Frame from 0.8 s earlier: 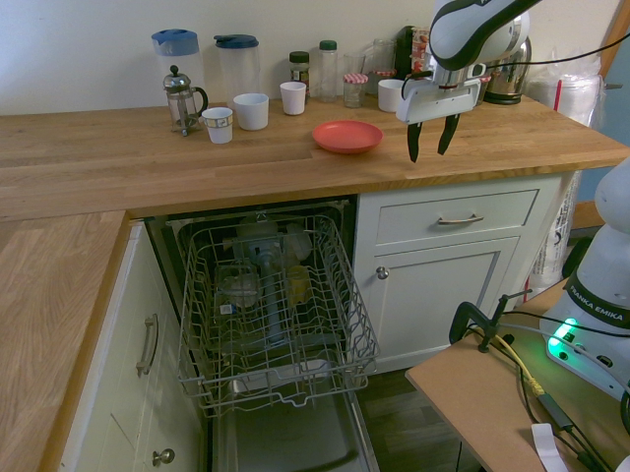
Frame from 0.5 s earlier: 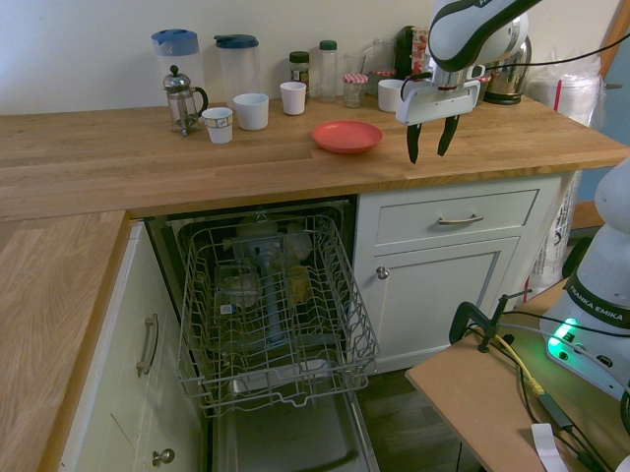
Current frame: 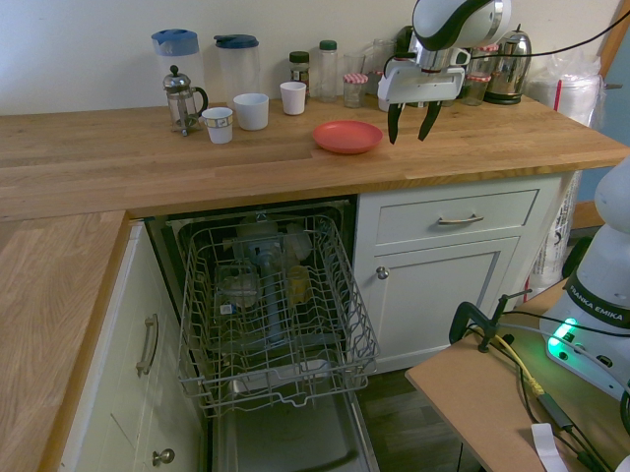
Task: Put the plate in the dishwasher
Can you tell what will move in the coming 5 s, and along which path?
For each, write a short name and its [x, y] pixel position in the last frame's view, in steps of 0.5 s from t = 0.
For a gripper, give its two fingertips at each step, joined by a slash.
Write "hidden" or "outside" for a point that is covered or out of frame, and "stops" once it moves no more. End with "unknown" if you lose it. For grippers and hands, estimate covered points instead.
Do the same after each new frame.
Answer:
red plate: [348, 137] [348, 137] [348, 137] [348, 137] [348, 137] [348, 137] [344, 137] [340, 137] [338, 120] [337, 102] [323, 112]
robot gripper: [392, 144]/[420, 141] [387, 137]/[416, 139] [371, 127]/[399, 136] [365, 125]/[391, 137] [363, 130]/[389, 142] [361, 131]/[386, 143] [365, 133]/[381, 140] [369, 135]/[375, 138] [370, 114]/[373, 116] [367, 84]/[371, 86] [344, 79]/[348, 79]

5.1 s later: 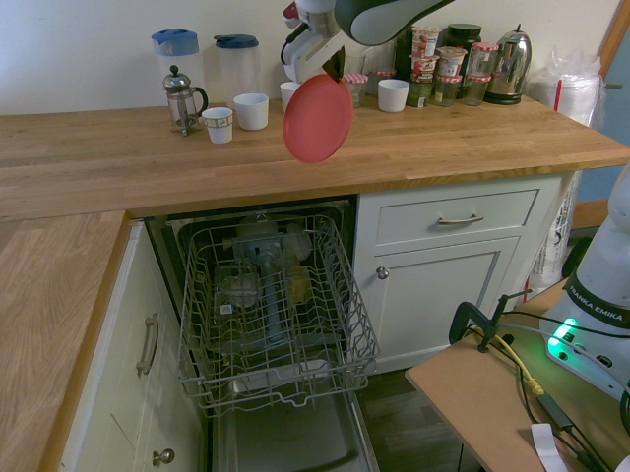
red plate: [318, 118] [305, 128] [268, 166] [239, 210] [236, 228] [239, 253] [243, 280] [246, 303] [248, 310] [250, 317] [249, 321]
robot gripper: [336, 81]/[340, 81] [316, 87]/[320, 87] [266, 131]/[270, 131] [223, 180]/[226, 179] [218, 204]/[221, 203] [220, 237]/[223, 236] [223, 273]/[226, 272] [226, 303]/[229, 302] [228, 311]/[231, 310] [231, 319]/[234, 318] [233, 332]/[231, 312]

